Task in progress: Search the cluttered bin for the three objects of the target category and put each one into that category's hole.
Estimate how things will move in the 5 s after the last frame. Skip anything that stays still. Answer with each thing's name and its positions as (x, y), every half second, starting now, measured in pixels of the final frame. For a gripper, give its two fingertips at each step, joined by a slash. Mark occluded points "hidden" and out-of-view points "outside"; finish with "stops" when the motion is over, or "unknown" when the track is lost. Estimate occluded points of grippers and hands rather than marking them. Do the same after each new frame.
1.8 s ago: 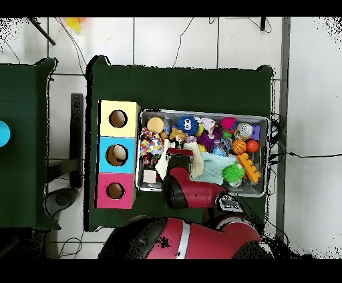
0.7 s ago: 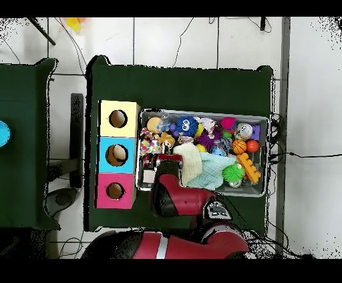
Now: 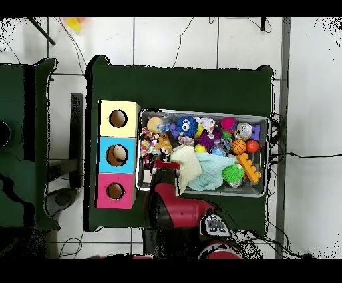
small plush monkey: (163, 149) (154, 160) (150, 166) (150, 165) (150, 165) (149, 169) (147, 175) (153, 170) stops
cream cloth: (180, 168) (175, 174) (172, 176) (172, 176) (172, 176) (172, 176) (170, 177) (166, 175) stops
gripper: (168, 151)/(168, 151) (158, 165)/(158, 165) (155, 169)/(155, 169) (155, 168)/(155, 168) (155, 168)/(155, 168) (155, 172)/(155, 172) (153, 180)/(153, 180) (147, 180)/(158, 181) (147, 180)/(158, 181) (148, 180)/(159, 181) (151, 181)/(161, 183)

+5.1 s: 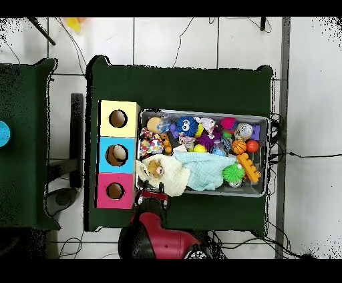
small plush monkey: (155, 169) (155, 169) (155, 169) (155, 168) (154, 168) (154, 167) (153, 164) (152, 163) (150, 159) (150, 158) (148, 155)
blue plastic cup: (2, 133) (3, 131) (3, 127) stops
gripper: (151, 181)/(162, 183) (153, 181)/(163, 183) (153, 179)/(163, 181) (153, 174)/(163, 175) (153, 173)/(163, 174) (153, 171)/(163, 172) (151, 168)/(161, 169) (149, 166)/(159, 167) (154, 163)/(154, 163) (154, 162)/(154, 162) (152, 158)/(152, 158)

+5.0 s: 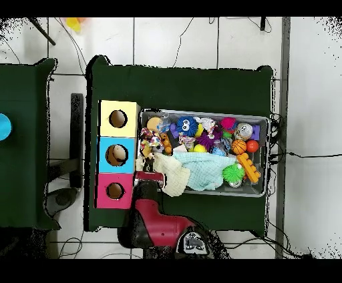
small plush monkey: (148, 155) (145, 149) (142, 148) (139, 150) (136, 158) (134, 174) (135, 192) (149, 174) (152, 170) stops
blue plastic cup: (3, 127) (3, 127) (2, 125) (1, 119) (3, 115) (3, 115) (3, 119) hidden hidden hidden hidden
gripper: (152, 158)/(152, 158) (150, 153)/(150, 153) (148, 153)/(148, 153) (143, 154)/(143, 154) (141, 162)/(141, 162) (137, 181)/(137, 181) (126, 204)/(126, 204) (123, 211)/(123, 211) (126, 209)/(126, 209) (130, 206)/(141, 210) (136, 201)/(147, 205)

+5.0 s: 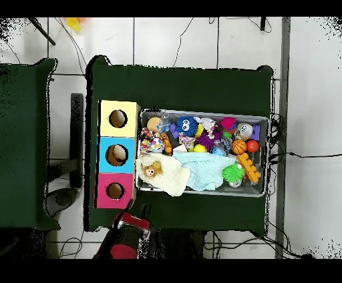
gripper: (136, 201)/(147, 205) (139, 193)/(150, 196) (141, 187)/(152, 190) (146, 182)/(157, 185) (148, 180)/(158, 183) (148, 178)/(159, 181) (152, 177)/(162, 180) (153, 176)/(163, 179) (152, 175)/(162, 178) (152, 169)/(162, 172) (151, 167)/(161, 169)

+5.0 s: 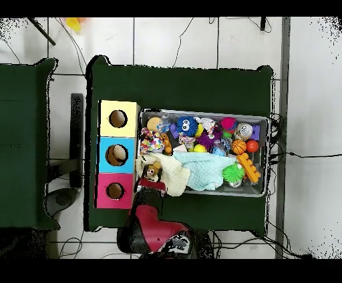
small plush monkey: (152, 170) (152, 170) (152, 170) (150, 171) (150, 170) (149, 168) (148, 165) (148, 161) (147, 159) (140, 164) (134, 167)
gripper: (151, 167)/(161, 169) (150, 167)/(160, 169) (150, 166)/(160, 168) (147, 170)/(157, 171) (147, 169)/(154, 169) (151, 168)/(152, 168) (150, 164)/(151, 164) (150, 159)/(150, 159) (148, 157)/(149, 157) (140, 164)/(141, 165) (133, 167)/(134, 168)

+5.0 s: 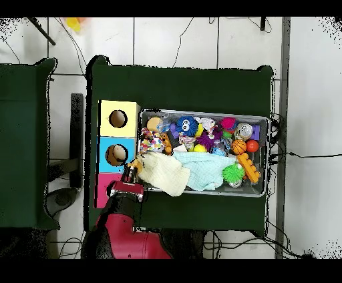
small plush monkey: (134, 167) (130, 174) (128, 180) (124, 184) (122, 190) (121, 190) (120, 191) (117, 191) stops
gripper: (136, 166)/(136, 167) (132, 170)/(133, 170) (131, 178)/(132, 178) (128, 180)/(128, 180) (123, 187)/(124, 187) (123, 189)/(124, 189) (122, 189)/(123, 190) (119, 190)/(119, 190) (116, 190)/(118, 191) (111, 188)/(121, 192) (110, 188)/(120, 192)

